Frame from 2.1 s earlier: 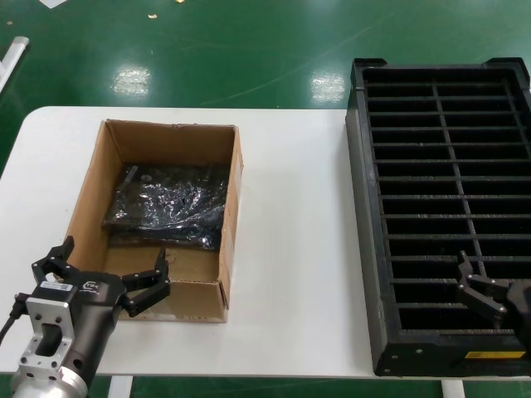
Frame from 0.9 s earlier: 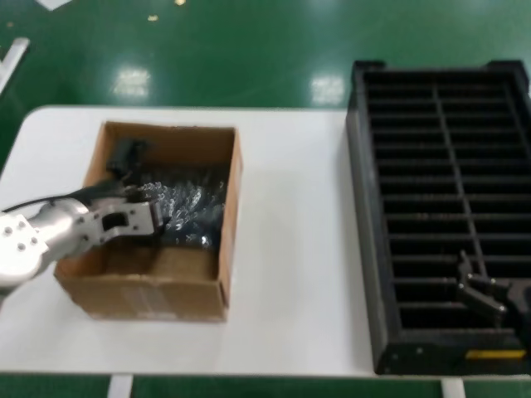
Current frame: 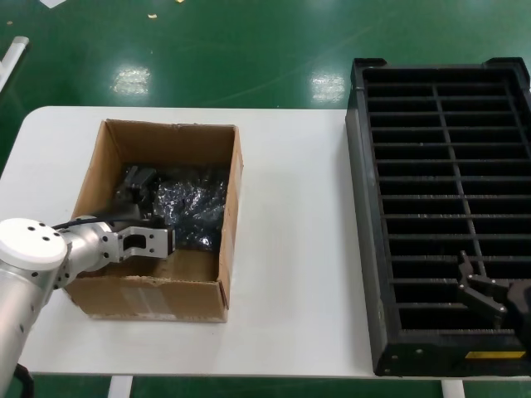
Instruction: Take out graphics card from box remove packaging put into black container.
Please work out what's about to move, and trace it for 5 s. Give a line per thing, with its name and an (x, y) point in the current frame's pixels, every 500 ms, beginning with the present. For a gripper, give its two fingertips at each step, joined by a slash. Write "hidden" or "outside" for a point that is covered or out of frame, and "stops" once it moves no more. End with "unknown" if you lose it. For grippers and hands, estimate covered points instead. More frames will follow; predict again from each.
graphics card: (164, 199) (167, 201) (167, 201) (168, 190) (169, 179) (170, 168) (180, 192) (183, 205) stops
translucent anti-static bag: (168, 199) (171, 201) (171, 202) (177, 192) (183, 182) (189, 172) (202, 195) (206, 209) (207, 205) (206, 206) (204, 208)
robot's left gripper: (166, 179)/(168, 234) (166, 184)/(167, 216) (162, 194)/(162, 203) (149, 165)/(150, 169) (117, 113)/(118, 118) (155, 147)/(156, 152) (188, 178)/(188, 183) stops
robot's right gripper: (458, 256)/outside (458, 257)/outside (458, 257)/outside (458, 257)/outside (458, 257)/outside (458, 257)/outside (454, 252)/outside (356, 187)/(441, 159) (321, 229)/(385, 179) (269, 268)/(299, 228) (270, 254)/(279, 240)

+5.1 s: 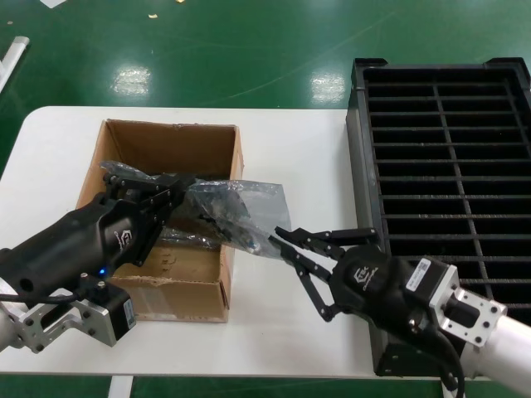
graphics card: (183, 205) (183, 205) (183, 204) (183, 202) (183, 201) (183, 202) (182, 200) (180, 197) (181, 197) (213, 204) (266, 215)
translucent anti-static bag: (204, 209) (205, 209) (205, 208) (204, 206) (204, 205) (204, 206) (202, 207) (201, 205) (201, 206) (203, 201) (205, 192)
robot's right gripper: (272, 248)/(279, 238) (267, 231)/(270, 227) (271, 257)/(274, 252) (273, 240)/(279, 232) (259, 236)/(262, 232) (243, 234)/(248, 227) (229, 247)/(241, 229) (213, 229)/(228, 209) (216, 221)/(224, 212) (226, 229)/(233, 218) (278, 234)/(285, 223)

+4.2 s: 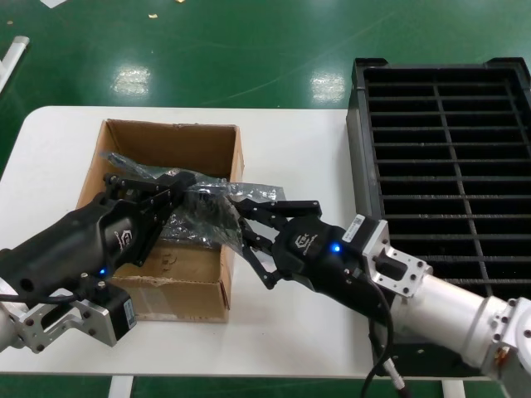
graphics card: (181, 197) (234, 208) (287, 219) (325, 227) (353, 232) (380, 236) (420, 282) (452, 319) (453, 316) (458, 308) (465, 311)
translucent anti-static bag: (202, 206) (204, 197) (206, 189) (208, 184) stops
robot's right gripper: (217, 220)/(225, 211) (247, 232)/(254, 221) (304, 245)/(312, 234) (375, 253)/(383, 242) (379, 235)/(387, 224) (407, 246)/(411, 234) (455, 287)/(457, 275) (480, 325)/(480, 312) (479, 326)/(479, 313) (482, 318)/(482, 305) (490, 318)/(489, 305)

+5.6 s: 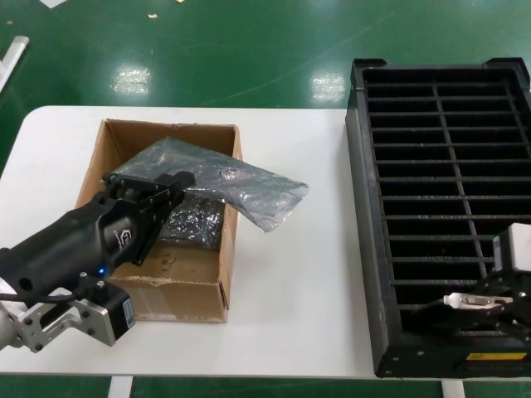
graphics card: (456, 315) (444, 317) (441, 320) (437, 321) stops
translucent anti-static bag: (211, 182) (211, 182) (211, 182) (211, 182) (211, 182) (211, 182) (211, 182) (266, 197) (336, 216) (318, 227) (300, 238)
robot's left gripper: (188, 178)/(188, 183) (188, 178)/(188, 183) (188, 178)/(188, 183) (188, 178)/(188, 183) (188, 178)/(188, 183) (188, 178)/(188, 183) (188, 178)/(188, 183) (245, 162)/(246, 167) (322, 220)/(320, 223) (274, 223)/(274, 227) (278, 242)/(278, 245)
robot's right gripper: (478, 320)/(477, 308) (457, 324)/(456, 312) (454, 329)/(453, 318) (442, 332)/(441, 319) (439, 335)/(437, 305) (409, 271)/(435, 219) (438, 194)/(508, 157) (447, 191)/(526, 154) stops

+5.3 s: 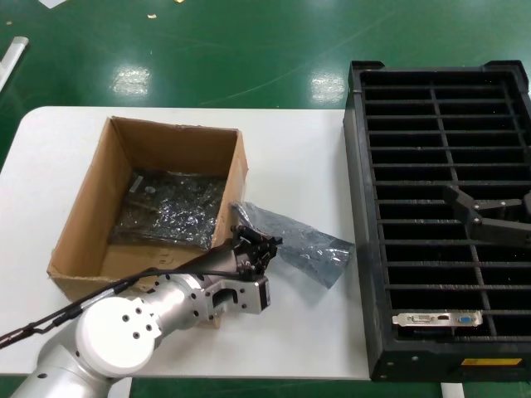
translucent anti-static bag: (290, 244) (299, 252) (299, 280) (293, 305) stops
robot's left gripper: (277, 239)/(277, 243) (273, 211)/(277, 224) (230, 135)/(245, 172) (161, 69)/(206, 136) (139, 93)/(207, 163) (120, 126)/(201, 183) (102, 166)/(188, 205) (83, 211)/(172, 231) (72, 242)/(160, 251) stops
robot's right gripper: (447, 191)/(526, 154) (447, 191)/(526, 154) (447, 191)/(526, 154) (445, 190)/(525, 154) (443, 191)/(526, 159) (446, 197)/outside (453, 211)/outside (460, 234)/outside (465, 252)/outside stops

